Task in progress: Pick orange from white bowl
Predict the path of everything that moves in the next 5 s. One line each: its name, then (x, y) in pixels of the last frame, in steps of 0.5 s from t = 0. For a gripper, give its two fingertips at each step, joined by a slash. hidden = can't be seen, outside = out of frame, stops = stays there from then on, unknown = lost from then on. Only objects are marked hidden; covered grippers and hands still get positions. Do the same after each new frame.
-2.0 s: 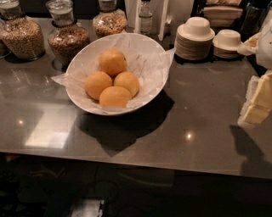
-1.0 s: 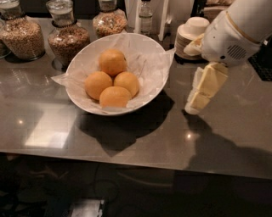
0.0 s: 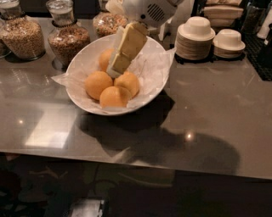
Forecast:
robot gripper: (112, 74)/(108, 7) (99, 66)/(95, 2) (99, 72)/(94, 9) (98, 83)/(93, 32) (94, 81)/(91, 36) (95, 71)/(94, 48) (101, 61)/(103, 47) (104, 67)/(107, 42) (109, 72)/(112, 30) (111, 69)/(116, 27) (113, 67)/(118, 38)

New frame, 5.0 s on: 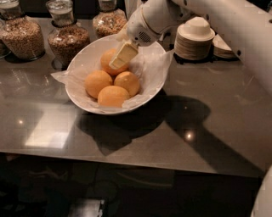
orange: (114, 62) (114, 62) (114, 62) (114, 62) (113, 62) (116, 60) (116, 61) (116, 61) (116, 62) (114, 52) (109, 33)
robot gripper: (113, 67)/(118, 38) (112, 71)/(118, 42) (110, 75)/(116, 47) (109, 78)/(116, 49) (110, 78)/(116, 49) (115, 72)/(118, 45) (116, 72)/(117, 45) (115, 73)/(118, 46) (114, 73)/(118, 47) (114, 66)/(114, 33) (112, 52)/(104, 8)

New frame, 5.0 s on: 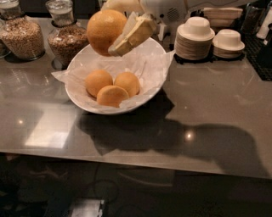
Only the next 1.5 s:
orange: (109, 33) (110, 30) (103, 43) (95, 56)
robot gripper: (112, 52)/(104, 8) (118, 57)/(106, 2) (113, 71)/(97, 12) (105, 84)/(87, 23)

